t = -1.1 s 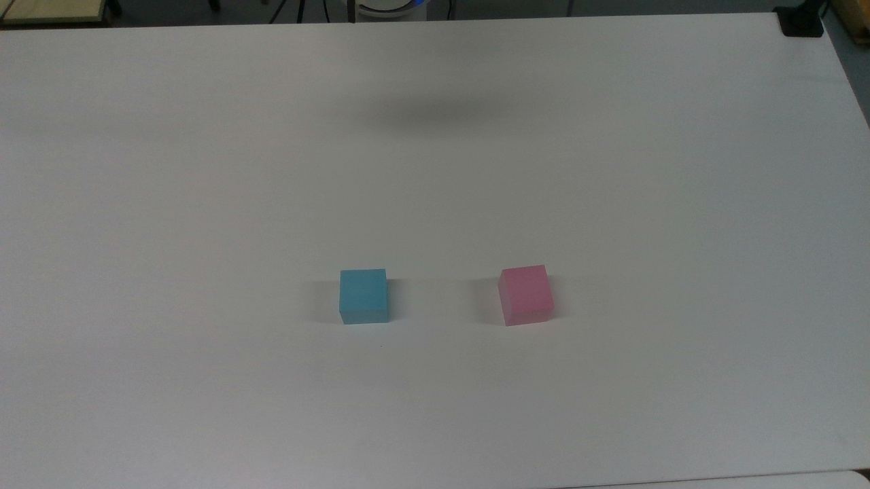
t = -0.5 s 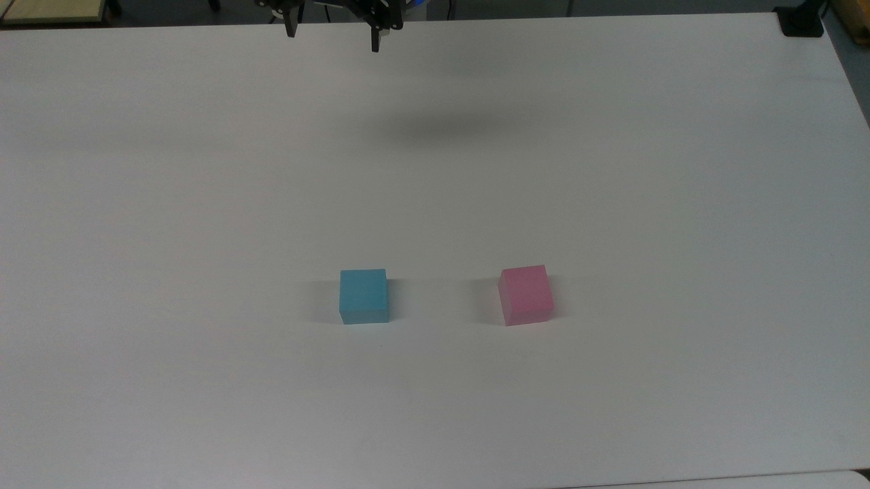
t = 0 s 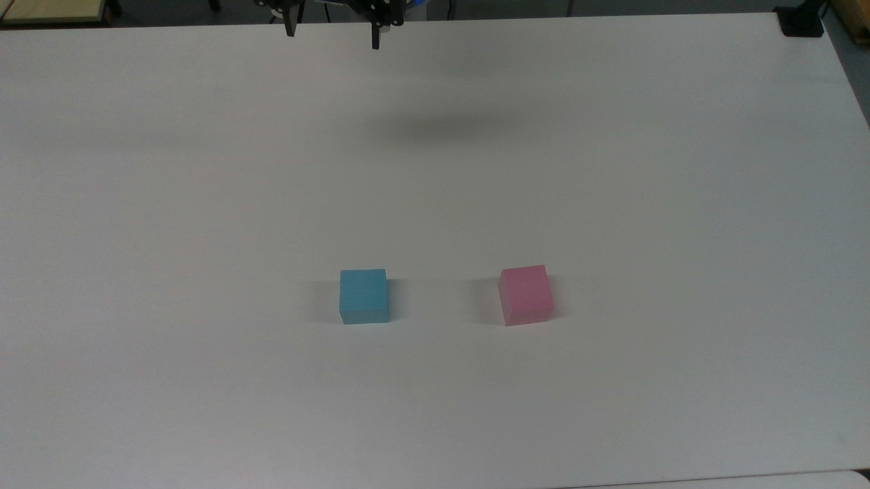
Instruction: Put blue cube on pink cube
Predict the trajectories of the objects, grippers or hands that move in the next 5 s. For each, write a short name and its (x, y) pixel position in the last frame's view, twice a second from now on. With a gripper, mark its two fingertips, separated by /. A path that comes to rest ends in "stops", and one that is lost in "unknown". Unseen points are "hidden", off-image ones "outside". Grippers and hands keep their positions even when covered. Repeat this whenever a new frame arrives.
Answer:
blue cube: (364, 296) (364, 296) (364, 296) (364, 296) (364, 296) (364, 296) (364, 296) (365, 297) (363, 289) (357, 268) (386, 257)
gripper: (297, 29)/(374, 41) (305, 30)/(382, 40) (308, 43)/(385, 48) (310, 104)/(385, 107) (327, 207)/(399, 207) (337, 262)/(402, 262) (332, 286)/(395, 286) (336, 291)/(396, 290) (346, 294)/(386, 292) (336, 266)/(382, 265) (356, 251)/(404, 250)

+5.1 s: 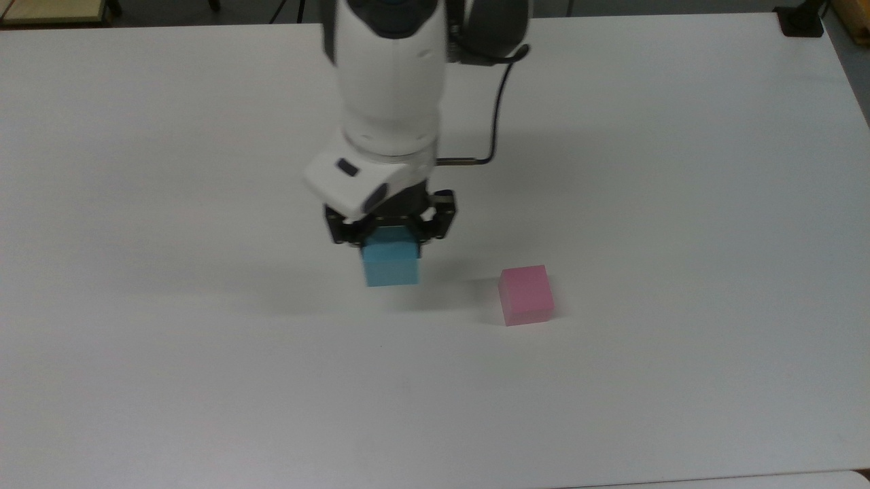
blue cube: (390, 255) (482, 256) (519, 264) (519, 273) stops
gripper: (369, 251)/(417, 249) (468, 248)/(515, 245) (491, 262)/(535, 259) (494, 273)/(540, 271) (498, 278)/(550, 276) (495, 276)/(557, 274) (500, 274)/(563, 274) (505, 272)/(569, 272) (498, 268)/(563, 269) (487, 245)/(554, 247) (434, 125)/(513, 129)

